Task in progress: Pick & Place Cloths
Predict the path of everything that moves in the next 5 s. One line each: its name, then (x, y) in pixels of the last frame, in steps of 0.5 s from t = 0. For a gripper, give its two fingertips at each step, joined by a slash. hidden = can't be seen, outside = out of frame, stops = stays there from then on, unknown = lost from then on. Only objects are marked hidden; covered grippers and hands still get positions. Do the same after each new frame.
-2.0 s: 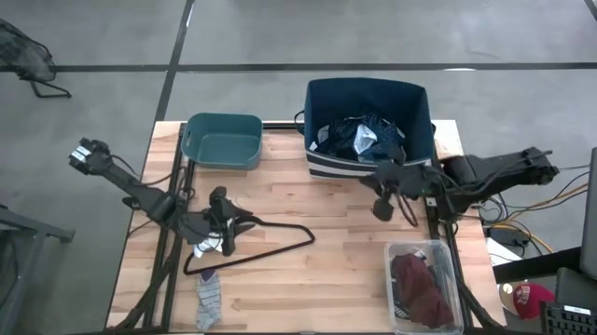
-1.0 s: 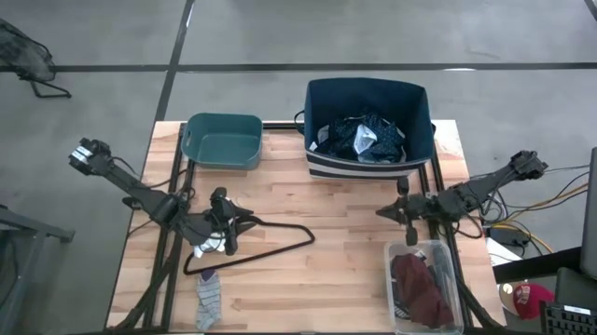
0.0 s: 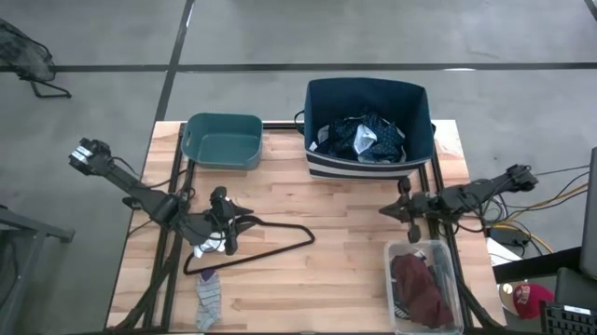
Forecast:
robot's left gripper: (252, 211)/(255, 221) (252, 211)/(255, 221) (254, 212)/(257, 223) (255, 213)/(258, 224) (255, 213)/(258, 224) (256, 216)/(258, 227) (244, 217)/(248, 226) (225, 200)/(232, 207) (222, 198)/(229, 205) (216, 208)/(223, 214) (237, 212)/(237, 213)
robot's right gripper: (379, 211)/(379, 211) (376, 205)/(376, 205) (378, 199)/(378, 199) (379, 193)/(379, 193) (376, 202)/(376, 201) stops

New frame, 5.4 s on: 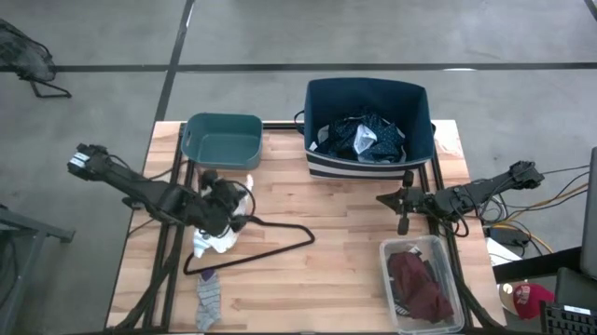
plain white sock: (236, 212) (246, 169) (224, 134) (210, 122) (224, 139) (232, 152) stops
white sock with logo: (215, 223) (215, 223) (215, 223) (215, 223) (215, 223) (215, 223) (215, 223) (215, 223) (215, 223) (217, 222) (225, 204)
robot's left gripper: (246, 190)/(247, 190) (237, 144)/(237, 144) (206, 106)/(206, 106) (195, 93)/(195, 93) (210, 114)/(211, 114) (217, 140)/(219, 142) (224, 166)/(230, 174) (218, 199)/(221, 208) (224, 206)/(228, 214) (224, 203)/(229, 210) (235, 207)/(235, 207)

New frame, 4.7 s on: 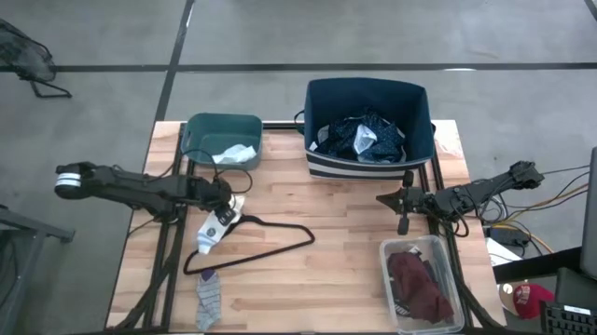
white sock with logo: (218, 221) (229, 193) (240, 166) (229, 127) (223, 120) (229, 131) (232, 139) (235, 145) stops
robot's left gripper: (224, 204)/(228, 209) (245, 204)/(245, 205) (251, 180)/(251, 181) (223, 127)/(224, 127) (220, 118)/(221, 119) (220, 129)/(226, 133) (240, 168)/(246, 176) (232, 235)/(234, 246) (217, 273)/(217, 285) (210, 279)/(213, 290) (224, 285)/(224, 286)

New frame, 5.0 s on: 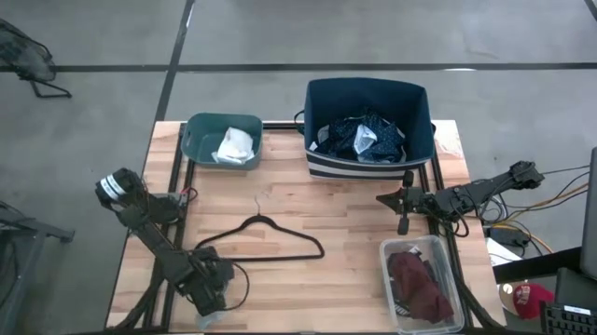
grey and purple striped sock: (212, 299) (230, 292) (244, 223) (239, 160) (225, 132) (227, 144) stops
robot's left gripper: (224, 285)/(224, 286) (245, 280)/(245, 281) (256, 217)/(257, 218) (227, 141)/(228, 142) (217, 118)/(218, 118) (221, 127)/(229, 132) (254, 158)/(255, 159) (247, 181)/(247, 182) (235, 188)/(235, 188) (233, 195)/(233, 196) (234, 196)/(234, 197)

